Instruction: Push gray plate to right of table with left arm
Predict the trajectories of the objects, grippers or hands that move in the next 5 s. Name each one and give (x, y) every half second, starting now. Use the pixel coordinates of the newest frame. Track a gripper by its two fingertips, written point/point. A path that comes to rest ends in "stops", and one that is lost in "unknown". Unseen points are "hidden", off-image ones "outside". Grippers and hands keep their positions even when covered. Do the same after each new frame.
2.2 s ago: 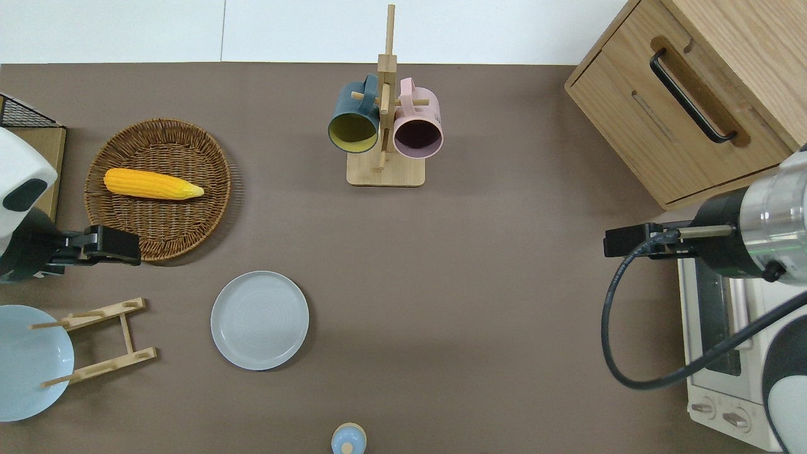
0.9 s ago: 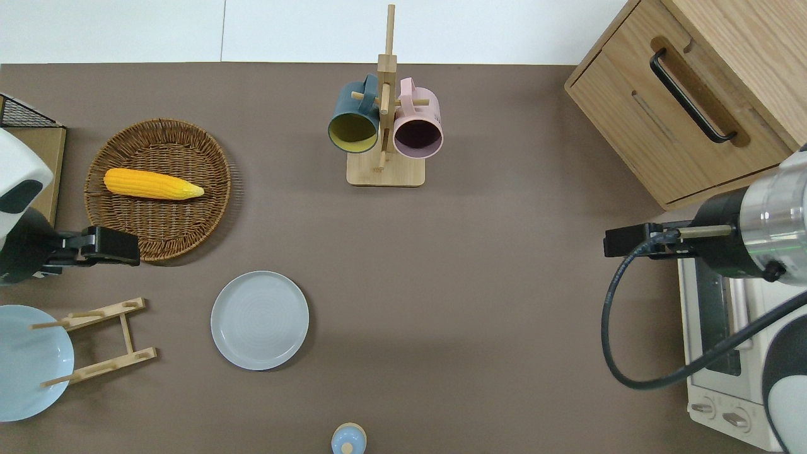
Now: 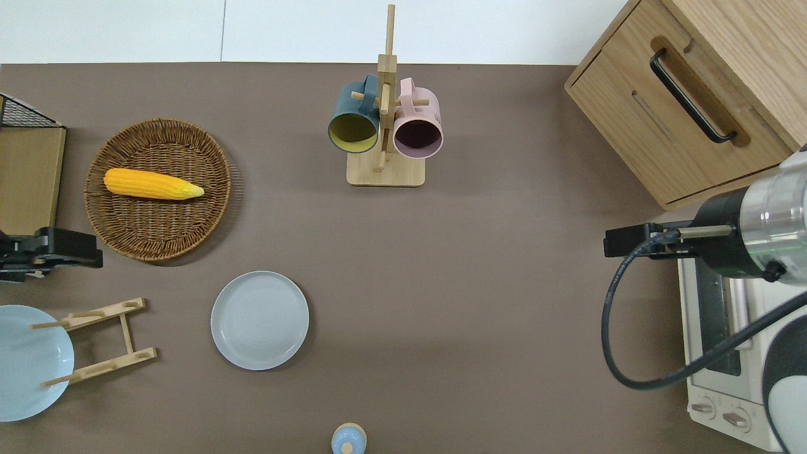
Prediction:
robot's left gripper: (99, 260)/(26, 274) (119, 284)/(52, 298) (159, 298)/(101, 309) (179, 312)/(128, 323) (201, 320)/(154, 330) (219, 321)/(176, 331) (218, 322)/(182, 331) (219, 323)/(186, 331) (216, 326)/(199, 330) (210, 328)/(209, 328) (219, 328)/(217, 328)

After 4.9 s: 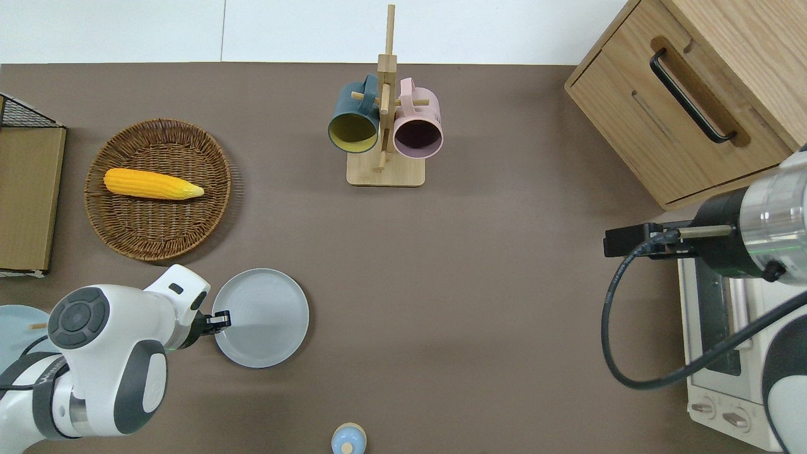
gray plate: (261, 318) (284, 317) (307, 315) (334, 318) (363, 318) (390, 315) (414, 315) (438, 315) (452, 314) (457, 313) (462, 313)
robot's left gripper: (217, 328)/(215, 328) (231, 328)/(230, 329) (263, 331)/(262, 331) (290, 335)/(289, 335) (319, 337)/(318, 338) (350, 338)/(349, 338) (374, 338)/(373, 339) (400, 340)/(399, 341) (413, 338)/(412, 338) (422, 338)/(419, 339) (434, 329)/(406, 344)

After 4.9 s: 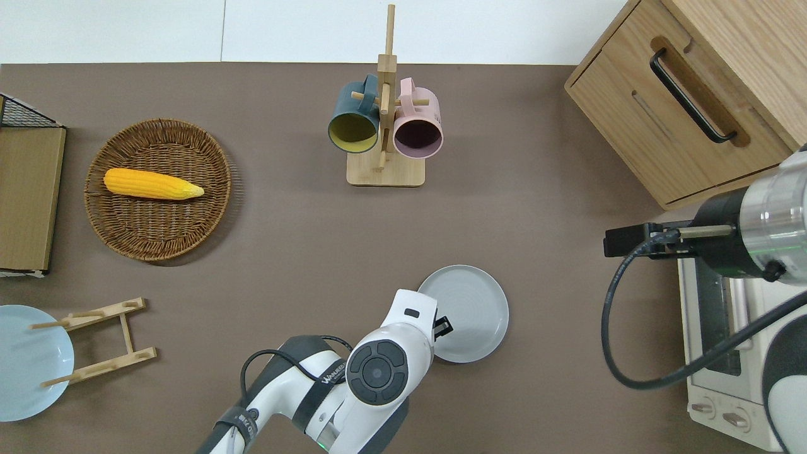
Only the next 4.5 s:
robot's left gripper: (433, 330)/(408, 344) (427, 325)/(385, 343) (388, 304)/(345, 321) (337, 284)/(291, 301) (303, 272)/(254, 290) (247, 265)/(193, 280) (194, 260)/(136, 276) (166, 266)/(103, 285) (135, 275)/(64, 297) (147, 277)/(75, 297)

